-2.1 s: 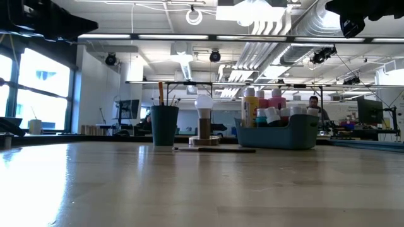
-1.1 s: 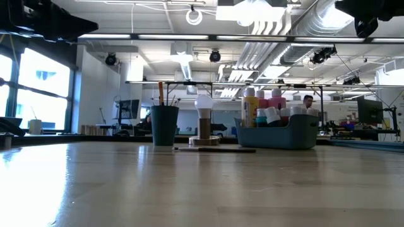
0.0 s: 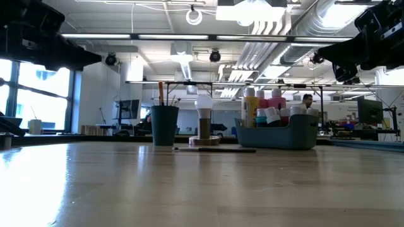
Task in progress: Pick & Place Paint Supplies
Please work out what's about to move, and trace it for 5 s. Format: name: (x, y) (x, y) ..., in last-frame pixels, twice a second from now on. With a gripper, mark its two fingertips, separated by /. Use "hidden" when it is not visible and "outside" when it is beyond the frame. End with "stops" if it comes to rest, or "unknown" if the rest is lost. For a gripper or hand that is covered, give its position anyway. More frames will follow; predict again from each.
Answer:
robot's left gripper: (99, 45)/(99, 45) (95, 50)/(95, 50) (95, 49)/(95, 49) (101, 40)/(101, 40) (115, 43)/(115, 43) (128, 39)/(128, 39) (134, 40)/(133, 40) (158, 62)/(158, 62) (152, 68)/(152, 68) (168, 79)/(166, 80) (171, 93)/(169, 91)
robot's right gripper: (318, 52)/(318, 52) (319, 55)/(319, 55) (319, 55)/(319, 55) (318, 41)/(318, 42) (302, 49)/(302, 49) (271, 52)/(271, 53) (255, 57)/(255, 57) stops

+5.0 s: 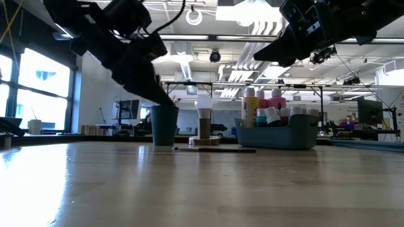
black paintbrush with rounded bristles: (214, 149) (214, 149) (214, 149) (214, 149) (214, 149) (214, 149) (214, 149) (214, 149) (214, 149) (213, 137) (216, 119)
robot's left gripper: (172, 94)/(171, 92) (179, 116)/(177, 116) (181, 123)/(181, 121) (179, 125)/(179, 123) (178, 126)/(177, 125) (174, 137)/(173, 137) (174, 137)/(173, 137) (172, 138)/(171, 138) (171, 138)/(171, 138) (173, 123)/(173, 123) (173, 110)/(173, 110)
robot's right gripper: (254, 58)/(254, 58) (253, 57)/(253, 57) (254, 58)/(254, 58) (254, 58)/(254, 58) (254, 58)/(254, 58) (254, 59)/(254, 59) (254, 59)/(254, 59) (254, 59)/(254, 59) (255, 60)/(255, 60) (255, 60)/(255, 60) (250, 48)/(250, 48)

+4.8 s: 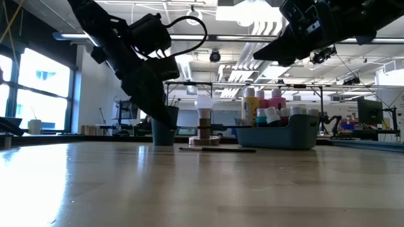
black paintbrush with rounded bristles: (213, 127) (220, 105) (226, 88) (224, 87) (223, 88) (223, 89) (223, 89) (223, 89) (223, 88) (223, 88) (221, 85)
robot's left gripper: (172, 115)/(172, 115) (182, 92)/(182, 92) (190, 72)/(190, 72) (187, 73)/(187, 73) (186, 73)/(186, 73) (186, 73)/(186, 73) (186, 73)/(186, 73) (187, 72)/(187, 72) (188, 71)/(188, 68) (174, 56)/(175, 52) (178, 36)/(178, 33)
robot's right gripper: (254, 58)/(254, 58) (253, 40)/(253, 40) (245, 61)/(245, 56) (227, 89)/(229, 78) (228, 96)/(230, 87) (228, 94)/(229, 89) stops

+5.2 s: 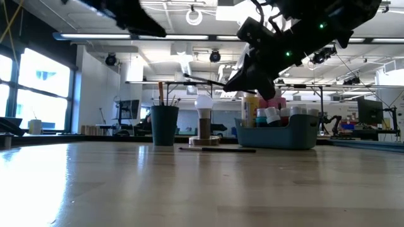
black paintbrush with rounded bristles: (220, 84) (194, 37) (182, 28) (158, 28) (150, 31) (149, 32) (149, 34) (148, 35) (148, 36) (148, 37) (144, 46)
robot's left gripper: (167, 22)/(166, 18) (134, 14)/(129, 10) (126, 7)/(121, 2) (127, 9)/(121, 3) (131, 1)/outside (143, 1)/outside (149, 3)/outside (147, 0)/outside (148, 3)/(147, 3) (148, 4)/(147, 3) (143, 18)/(144, 18)
robot's right gripper: (225, 89)/(225, 89) (197, 45)/(198, 45) (187, 39)/(187, 39) (158, 35)/(158, 35) (151, 38)/(152, 38) (151, 40)/(151, 40) (151, 42)/(151, 42) (151, 42)/(151, 42) (150, 44)/(151, 45) (164, 52)/(170, 55) (187, 64)/(188, 64)

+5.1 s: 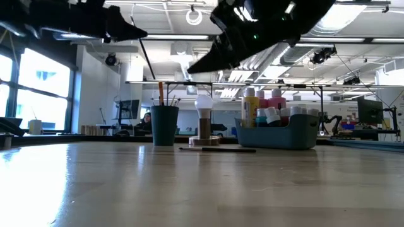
black paintbrush with rounded bristles: (143, 47) (148, 67) (154, 88) (157, 104) (157, 114) stops
robot's left gripper: (146, 21)/(146, 21) (150, 44)/(150, 44) (161, 63)/(161, 63) (161, 80)/(161, 80) (159, 86)/(160, 86) (159, 76)/(163, 74) (146, 47)/(150, 43) (141, 33)/(141, 29) (134, 40)/(132, 35) (134, 43)/(133, 38) (134, 43)/(133, 38)
robot's right gripper: (189, 69)/(189, 69) (190, 69)/(190, 69) (190, 68)/(190, 68) (189, 67)/(189, 67) (189, 67)/(189, 67) (189, 67)/(189, 67) (189, 67)/(189, 67) (196, 79)/(196, 79) (202, 88)/(202, 88) (206, 77)/(206, 77) (200, 64)/(200, 64)

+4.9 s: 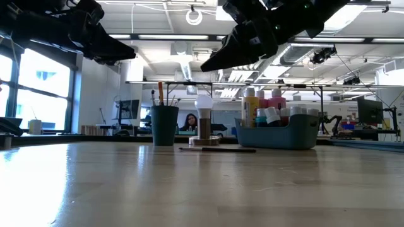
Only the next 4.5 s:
black paintbrush with pointed bristles: (218, 150) (218, 150) (218, 150) (218, 150) (218, 150) (218, 150) (218, 150) (218, 150) (215, 148) (215, 131)
robot's right gripper: (203, 68)/(203, 68) (200, 72)/(200, 72) (182, 87)/(182, 87) (179, 122)/(179, 122) (178, 128)/(178, 128) (178, 135)/(179, 134) (179, 149)/(181, 147) (182, 153)/(183, 152) (185, 150)/(185, 150) (178, 108)/(178, 108)

